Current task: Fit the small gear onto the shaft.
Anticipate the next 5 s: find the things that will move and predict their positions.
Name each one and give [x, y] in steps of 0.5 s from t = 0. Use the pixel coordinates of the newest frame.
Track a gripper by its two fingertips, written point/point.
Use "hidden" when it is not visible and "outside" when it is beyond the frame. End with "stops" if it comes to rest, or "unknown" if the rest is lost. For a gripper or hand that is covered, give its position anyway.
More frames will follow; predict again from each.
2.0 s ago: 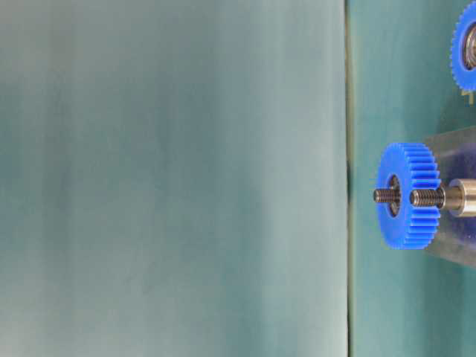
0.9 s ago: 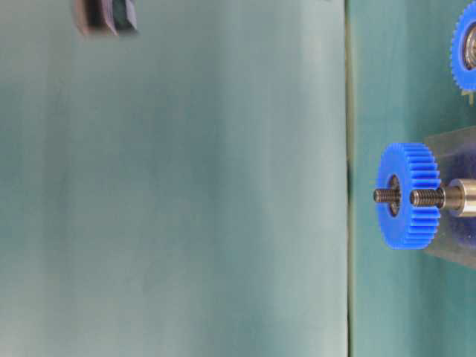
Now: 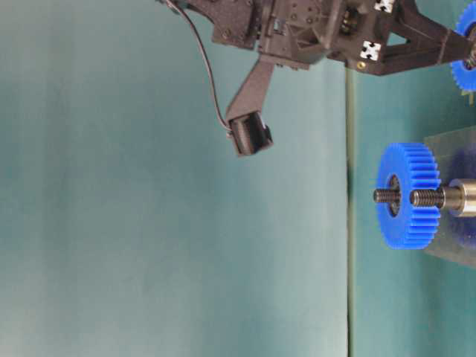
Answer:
small blue gear: [475, 46] [475, 46] [438, 80] [406, 179] [416, 199] [418, 199] [428, 198] stops
black robot gripper: [472, 49]/[469, 46] [475, 48]/[475, 44] [426, 77]/[423, 73] [394, 177]/[391, 173] [405, 199]/[402, 194] [402, 201]/[399, 196] [383, 204]/[380, 200] [405, 166]/[402, 162] [451, 103]/[449, 99] [447, 115]/[444, 111] [412, 175]/[409, 171]

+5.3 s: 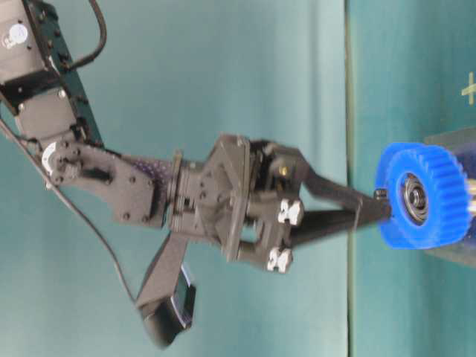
black robot gripper: [390, 210]/[388, 207] [395, 207]/[392, 204] [400, 204]/[397, 201] [403, 203]/[400, 199] [406, 202]/[404, 198] [417, 188]/[414, 184] [437, 133]/[434, 129] [441, 167]/[438, 164] [405, 196]/[403, 193] [410, 170]/[407, 166] [383, 111]/[381, 108]

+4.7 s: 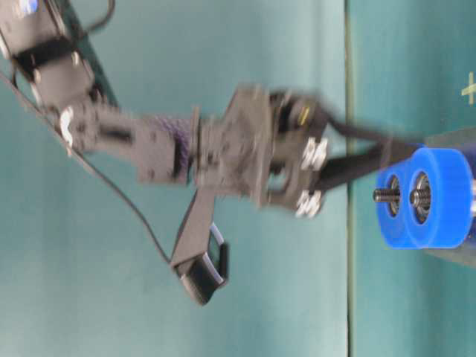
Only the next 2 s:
black robot gripper: [421, 148]/[418, 145] [350, 78]/[347, 75] [324, 59]/[327, 54] [296, 36]/[304, 29] [315, 22]/[322, 16]

